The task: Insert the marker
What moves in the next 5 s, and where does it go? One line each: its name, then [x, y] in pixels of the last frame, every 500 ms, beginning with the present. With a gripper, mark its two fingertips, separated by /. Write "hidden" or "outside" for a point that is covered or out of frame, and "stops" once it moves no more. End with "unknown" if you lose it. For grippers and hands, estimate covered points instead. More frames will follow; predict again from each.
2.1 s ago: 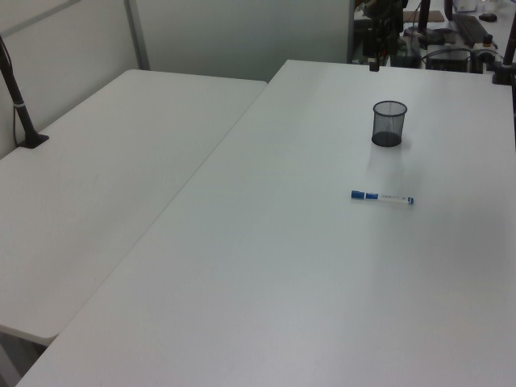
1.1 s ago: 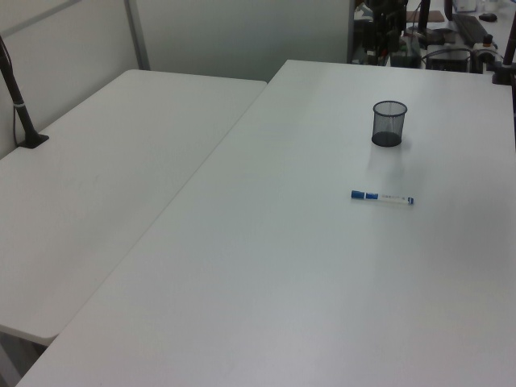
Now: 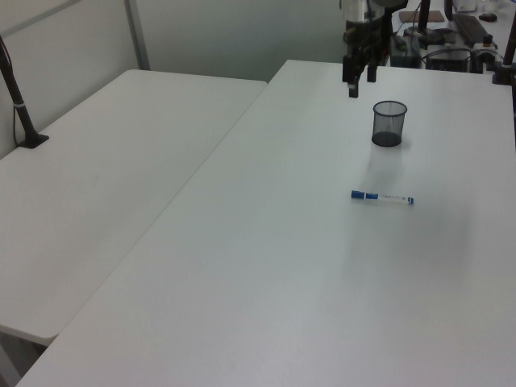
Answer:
blue and white marker: [382, 198] [382, 198] [382, 198] [382, 198] [382, 198] [381, 199] [381, 201] [381, 202] [381, 203] [379, 199] [373, 143]
gripper: [371, 84]/[354, 98] [353, 118]/[338, 133] [355, 161]/[349, 180] [364, 180]/[361, 196] [361, 192]/[358, 205] [360, 194]/[357, 204] [359, 197]/[358, 202] [360, 198]/[359, 204] [359, 201]/[359, 206] [357, 198]/[357, 202] [351, 136]/[350, 139]

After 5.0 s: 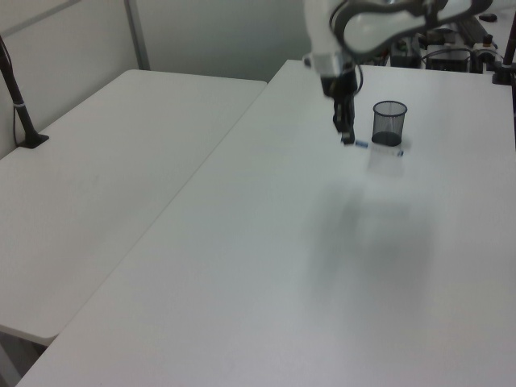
blue and white marker: [373, 147] [373, 77] [373, 47] [379, 49] [386, 73] [382, 89] [380, 97] [382, 102] [389, 115] stops
gripper: [351, 140]/[349, 143] [356, 67]/[354, 69] [362, 29]/[359, 31] [370, 38]/[367, 40] [374, 60]/[371, 62] [373, 75]/[370, 78] [369, 83]/[366, 85] [374, 81]/[367, 87] [385, 80]/[371, 90] [393, 74]/[382, 86] [398, 79]/[388, 95]

